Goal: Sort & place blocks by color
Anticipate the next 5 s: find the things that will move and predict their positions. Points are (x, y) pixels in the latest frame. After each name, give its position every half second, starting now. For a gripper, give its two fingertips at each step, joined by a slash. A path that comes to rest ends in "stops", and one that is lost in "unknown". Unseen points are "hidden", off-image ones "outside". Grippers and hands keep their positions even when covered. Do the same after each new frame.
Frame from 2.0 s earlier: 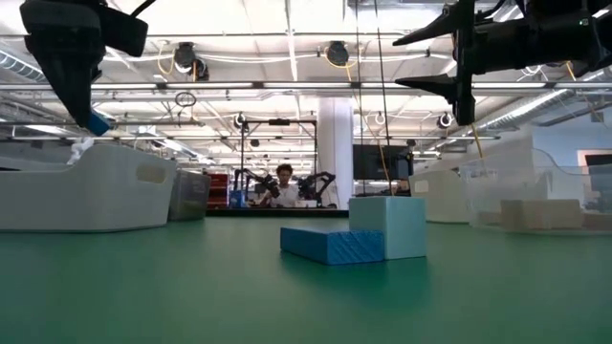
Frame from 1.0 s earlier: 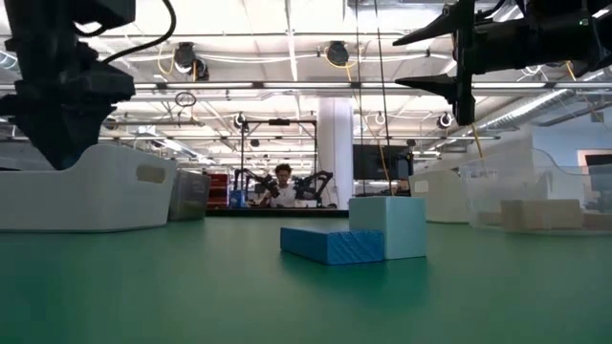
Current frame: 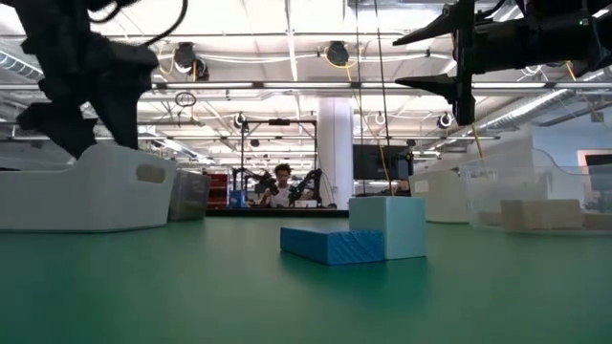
robot's left gripper: (99, 173)/(133, 157) (139, 67)/(123, 1) outside outside outside outside outside outside (2, 244)/outside (8, 249)/outside outside

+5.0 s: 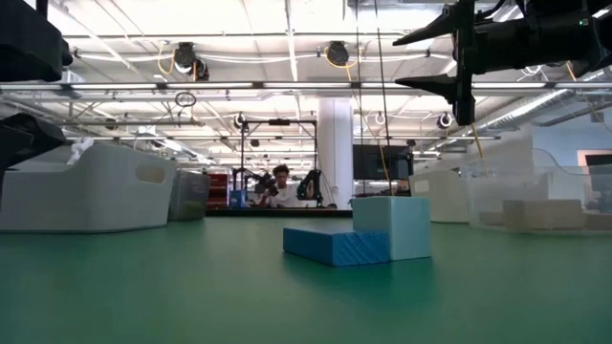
small blue block: hidden hidden hidden (31, 161) (112, 94) (100, 122) (90, 153) hidden hidden hidden hidden
robot's left gripper: outside outside outside outside (148, 78)/(139, 68) (98, 120)/(103, 117) (92, 164)/(102, 159) (105, 160)/(122, 148) (187, 88)/(194, 61) (231, 60)/(228, 26) (299, 51)/(305, 7)

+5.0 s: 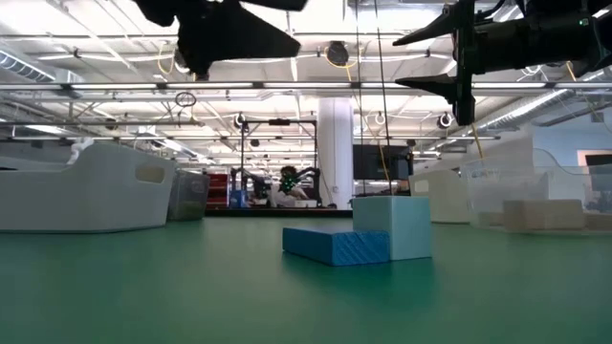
long flat blue block: (336, 247) (336, 247) (336, 247) (336, 247) (336, 247) (338, 247) (337, 244) (327, 199) (318, 11) (238, 43) (159, 75)
light teal cube: (392, 227) (392, 227) (392, 227) (392, 227) (392, 227) (394, 228) (403, 228) (413, 226) stops
robot's left gripper: (299, 51)/(305, 7) (335, 116)/(344, 82) (332, 195)/(323, 203) (320, 215)/(287, 231) (325, 215)/(281, 232) (344, 212)/(301, 232) (336, 237)/(303, 254) (331, 207)/(317, 211) (322, 30)/(312, 14) outside (160, 18)/(148, 7)
robot's right gripper: (394, 45)/(396, 78) (394, 45)/(396, 78) (394, 44)/(396, 78) (394, 44)/(396, 78) (394, 44)/(396, 78) (394, 44)/(396, 78) (394, 45)/(396, 78) (394, 45)/(396, 79) (394, 45)/(396, 78) (395, 37)/(396, 70) (396, 32)/(395, 64)

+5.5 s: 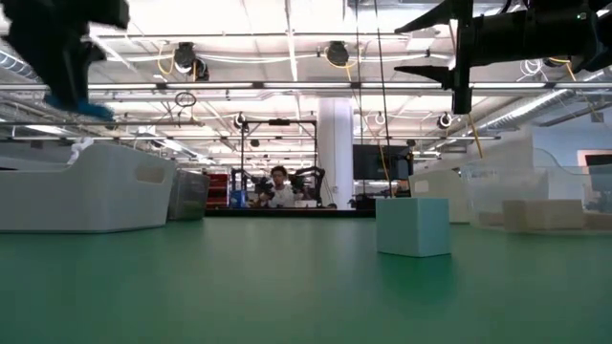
light teal cube: (413, 226) (413, 226) (413, 226) (413, 226) (413, 226) (413, 226) (413, 226) (413, 226) (412, 225) (400, 197) (391, 98)
robot's left gripper: (83, 107)/(74, 103) (79, 188)/(74, 189) (89, 178)/(82, 177) (155, 101)/(153, 87) (197, 49)/(194, 31) (210, 23)/outside outside outside outside outside outside
robot's right gripper: (396, 33)/(395, 66) (395, 35)/(396, 68) (395, 35)/(396, 67) (399, 13)/(396, 47) outside outside/(373, 23) (420, 88)/(387, 110) (411, 144)/(363, 160) (418, 223)/(370, 227) (380, 194)/(367, 200) (379, 93)/(380, 98)

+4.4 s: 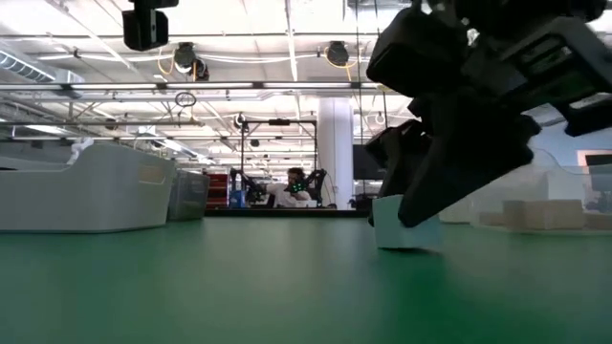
light teal cube: (406, 222) (377, 98) (447, 97) (475, 154) hidden hidden hidden hidden hidden hidden hidden
robot's left gripper: outside outside (262, 12)/outside (266, 15)/outside (266, 15)/outside (266, 15)/outside (266, 15)/outside (266, 15)/outside (265, 9)/outside (263, 3)/outside (263, 3)/outside
robot's right gripper: (395, 224)/(378, 228) (363, 94)/(362, 102) (435, 97)/(444, 100) (460, 150)/(472, 152) (470, 190)/(485, 194) (443, 156)/(460, 166) (425, 42)/(425, 70) outside outside outside outside

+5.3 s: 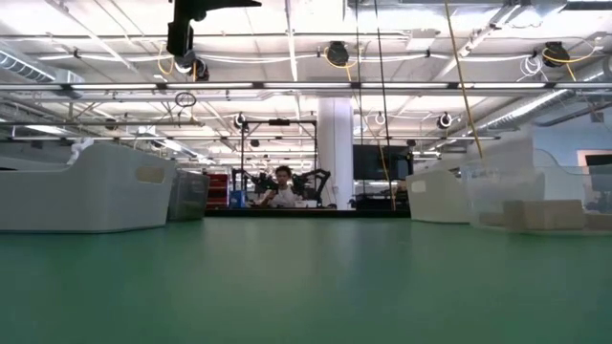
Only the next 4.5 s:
robot's left gripper: (263, 2)/outside outside outside outside outside outside outside outside outside outside
robot's right gripper: outside outside outside outside outside outside outside outside/(580, 0) outside outside

